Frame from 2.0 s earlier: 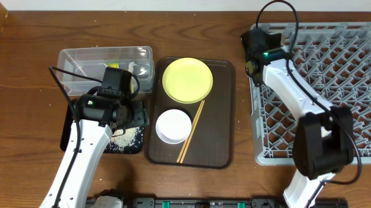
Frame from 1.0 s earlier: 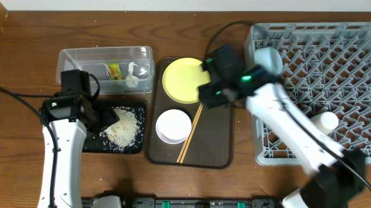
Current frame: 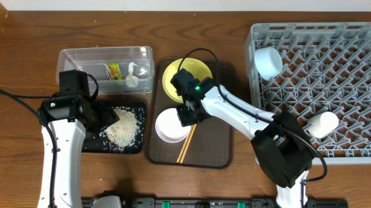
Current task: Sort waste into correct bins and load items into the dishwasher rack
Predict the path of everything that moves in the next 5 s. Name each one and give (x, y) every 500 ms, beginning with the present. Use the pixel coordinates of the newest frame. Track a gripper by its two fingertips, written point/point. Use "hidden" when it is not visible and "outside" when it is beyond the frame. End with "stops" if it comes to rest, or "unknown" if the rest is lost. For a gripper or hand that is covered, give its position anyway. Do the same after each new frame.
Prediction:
pale pink bowl: (173, 125) (203, 83) (246, 69) (289, 55) (332, 42) hidden hidden hidden (297, 51) stops
robot's right gripper: (189, 120)/(189, 120) (222, 80)/(222, 80) (319, 28)/(319, 28) (352, 24)/(352, 24) (339, 40)/(339, 40) (327, 40)/(327, 40) (309, 58)/(314, 57) (287, 55)/(302, 55) (219, 96)/(230, 95) (191, 126)/(202, 126) (191, 127)/(202, 127)

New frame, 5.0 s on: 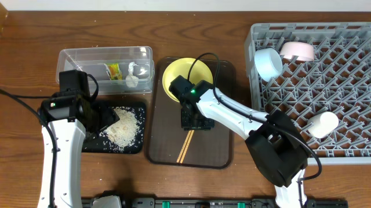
wooden chopstick: (192, 132) (193, 132) (199, 135) (202, 133) (214, 126) (241, 107) (271, 106) (268, 116) (263, 124) stops
robot's right gripper: (191, 127)/(202, 127) (192, 128)/(203, 128) (198, 130)/(208, 130) (203, 129)/(205, 129) (215, 124)/(215, 124) (246, 102)/(246, 102) (272, 101)/(272, 101) (266, 108)/(269, 107) (265, 99)/(272, 99) (219, 94)/(231, 91) (186, 129)/(197, 126)

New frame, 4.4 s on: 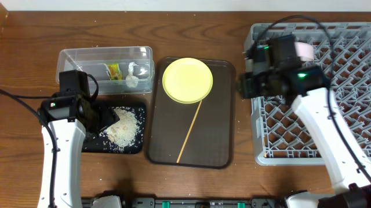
wooden chopstick: (190, 131) (195, 129) (199, 127) (210, 120) (243, 99) (271, 105) (266, 121) stops
yellow plate: (187, 80) (186, 80) (186, 80) (185, 80) (185, 80) (185, 80) (185, 80) (185, 80) (185, 80) (186, 82) (193, 91)
robot's left gripper: (91, 133)/(112, 119) (91, 133)/(112, 119) (91, 133)/(112, 119) (91, 133)/(112, 119) (91, 133)/(112, 119) (91, 133)/(112, 119) (91, 133)/(112, 119) (103, 122)/(124, 110) (160, 91)/(182, 94) (179, 89)/(195, 94) (183, 103)/(197, 107)
robot's right gripper: (231, 88)/(243, 86) (189, 123)/(200, 121) (190, 137)/(194, 136) (210, 130)/(210, 130) (246, 106)/(246, 106) (273, 111)/(273, 111) (265, 116)/(272, 116) (279, 99)/(298, 101) (285, 105)/(311, 108) (284, 107)/(310, 111) (284, 108)/(310, 112)

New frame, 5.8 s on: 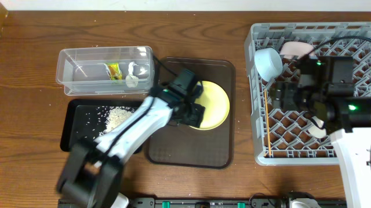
yellow plate: (204, 105) (204, 105) (203, 106) (199, 109) (225, 75) (314, 59) (316, 82) (306, 82) stops
robot's left gripper: (185, 115)/(201, 119) (133, 113)/(154, 109) (124, 115)/(145, 109) (124, 115)/(145, 109) (124, 115)/(145, 109) (124, 115)/(145, 109) (124, 115)/(145, 109) (123, 116)/(146, 109) (122, 116)/(147, 111) (118, 131)/(144, 127) (108, 137)/(139, 136)
robot's right gripper: (266, 90)/(292, 90) (221, 93)/(239, 88) (216, 104)/(229, 102) (223, 106)/(223, 106) (259, 72)/(259, 72) (350, 68)/(350, 68) (341, 81)/(341, 81) (313, 81)/(333, 83) (273, 87)/(307, 89) (263, 110)/(293, 113) (267, 128)/(298, 129)

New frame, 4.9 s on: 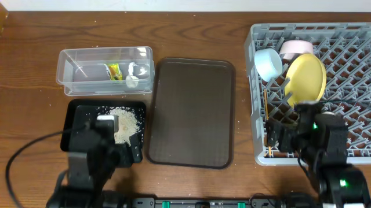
robot's left gripper: (110, 136)/(140, 135) (108, 137)/(138, 137) (108, 137)/(139, 137) (108, 137)/(139, 137) (108, 137)/(139, 137) (108, 137)/(139, 137) (108, 137)/(139, 137) (105, 141)/(136, 141) (106, 118)/(135, 118) stops
robot's right gripper: (267, 124)/(298, 125) (267, 133)/(297, 134) (270, 124)/(302, 125) (273, 113)/(306, 109) (267, 119)/(297, 117) stops

